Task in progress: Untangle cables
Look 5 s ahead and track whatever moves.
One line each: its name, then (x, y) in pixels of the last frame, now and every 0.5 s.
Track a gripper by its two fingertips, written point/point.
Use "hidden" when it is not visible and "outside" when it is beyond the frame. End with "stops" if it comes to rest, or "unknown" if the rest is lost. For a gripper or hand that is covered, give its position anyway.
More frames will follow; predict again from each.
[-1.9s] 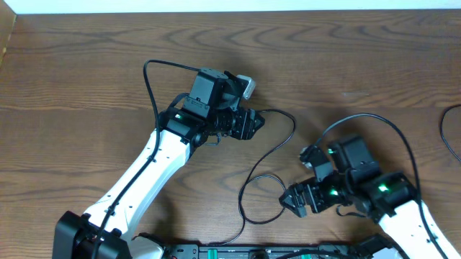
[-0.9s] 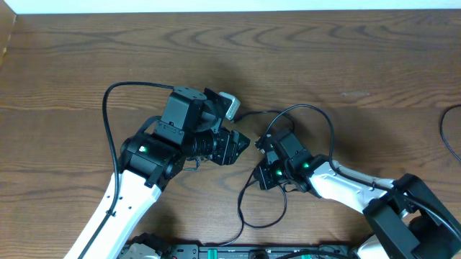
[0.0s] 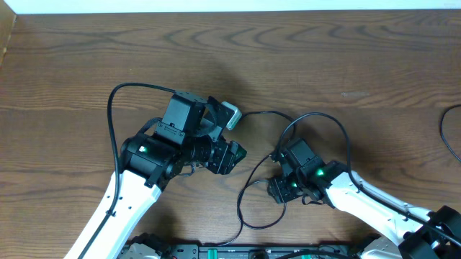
black USB cable: (259, 181) (258, 173) (267, 137) (273, 129) (280, 124) (293, 136) (299, 145) stops
robot's left gripper: (225, 142)/(244, 154) (225, 141)/(244, 154) (223, 146)/(243, 158) (233, 143)/(252, 156) (260, 155)/(275, 172) (261, 160)/(276, 174) (255, 157)/(271, 172) (264, 139)/(281, 156) (247, 143)/(266, 162) stops
robot's right gripper: (270, 191)/(285, 185) (278, 190)/(278, 190) (273, 146)/(273, 146) (276, 131)/(276, 131) (281, 127)/(281, 127) (307, 131)/(307, 131) (331, 141)/(345, 140) (300, 164)/(328, 161) (280, 160)/(298, 157) (279, 160)/(293, 157) (276, 152)/(299, 142)

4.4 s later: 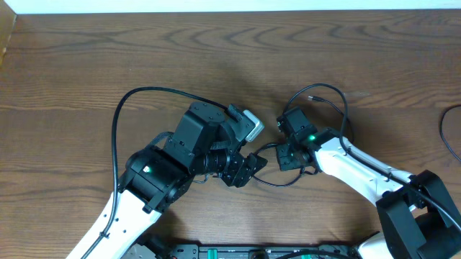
black USB cable: (299, 145) (299, 145) (299, 145) (299, 145) (298, 143) (294, 132) (290, 113) (297, 117) (302, 126) (303, 131) (306, 135)
robot's left gripper: (246, 143)/(265, 162) (245, 144)/(265, 164) (244, 146)/(264, 166) (244, 146)/(264, 166) (244, 146)/(264, 166) (241, 149)/(262, 169) (242, 147)/(265, 168) (253, 140)/(274, 158) (255, 137)/(276, 155) (237, 123)/(261, 139) (247, 116)/(269, 132)
robot's right gripper: (280, 159)/(295, 157) (266, 146)/(288, 138) (290, 163)/(312, 152) (292, 168)/(310, 161) (291, 165)/(302, 161) (288, 140)/(288, 140) (289, 111)/(289, 111) (299, 117)/(299, 117) (305, 126)/(305, 126) (305, 131)/(305, 131) (309, 140)/(309, 140)

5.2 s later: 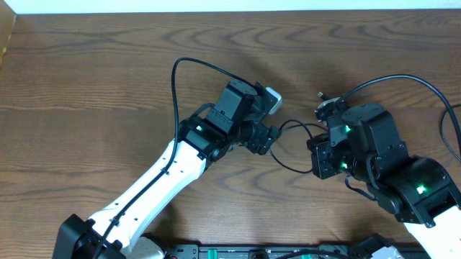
robot's left gripper: (259, 117)/(280, 134) (269, 123)/(277, 131) (266, 133)/(275, 142) (272, 138)/(279, 145) (279, 146)/(282, 149) (270, 136)/(279, 145) (271, 134)/(279, 142) (273, 139)/(277, 143) stops

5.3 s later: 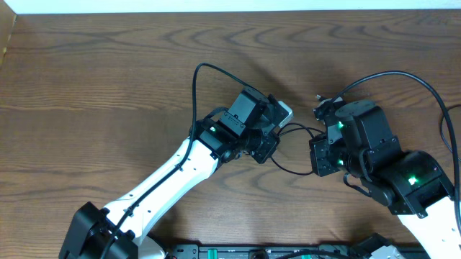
robot's left gripper: (275, 139)/(278, 142) (271, 138)/(281, 147) (275, 140)/(278, 143) (274, 139)/(279, 143) (274, 139)/(279, 144) (275, 140)/(278, 143) (273, 139)/(279, 145) (276, 142)/(277, 144) (276, 143)/(277, 144) (276, 142)/(281, 148) (280, 147)/(283, 150)

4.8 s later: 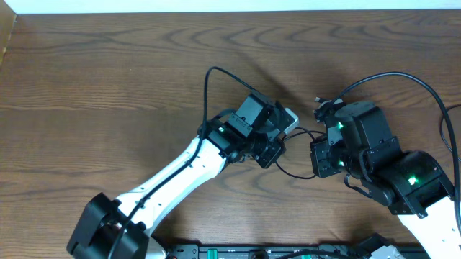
black USB cable: (306, 143) (309, 147) (310, 146) (310, 141) (309, 139) (308, 137) (307, 134) (319, 114) (322, 124) (321, 129) (321, 132)
robot's left gripper: (280, 146)/(284, 150) (281, 149)/(282, 150) (272, 152)/(273, 153) (274, 143)/(275, 144) (275, 146)/(276, 147) (274, 148)/(275, 149) (265, 148)/(276, 160) (261, 148)/(274, 163) (275, 131)/(290, 146) (278, 118)/(295, 132) (276, 127)/(292, 140)
robot's right gripper: (312, 145)/(312, 145) (316, 145)/(316, 145) (389, 150)/(389, 150) (312, 149)/(335, 140) (302, 151)/(322, 136) (304, 124)/(309, 121) (309, 112)/(309, 112) (322, 99)/(322, 99) (332, 115)/(332, 115) (326, 121)/(326, 121) (325, 124)/(325, 124)

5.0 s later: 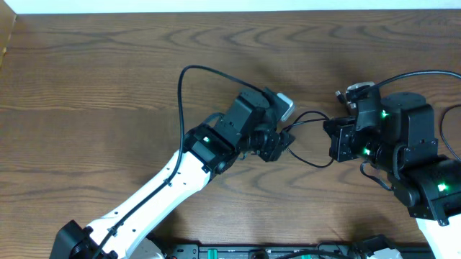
black USB cable: (321, 132) (322, 130) (323, 131) (323, 133) (325, 134) (327, 135) (328, 136) (329, 137) (330, 138) (336, 146) (338, 162)
robot's left gripper: (276, 127)/(292, 140) (281, 148)/(298, 159) (306, 163)/(322, 180) (312, 164)/(320, 187) (303, 165)/(309, 183) (304, 140)/(313, 151) (285, 133)/(299, 132) (295, 148)/(313, 143) (298, 159)/(316, 154) (299, 165)/(301, 165) (287, 165)/(288, 165)
robot's right gripper: (325, 124)/(325, 124) (332, 121)/(332, 121) (333, 122)/(333, 122) (333, 125)/(333, 125) (335, 124)/(335, 124) (339, 124)/(339, 124) (339, 128)/(339, 128) (340, 128)/(340, 128) (341, 127)/(341, 127) (358, 126)/(358, 126) (417, 138)/(417, 138)

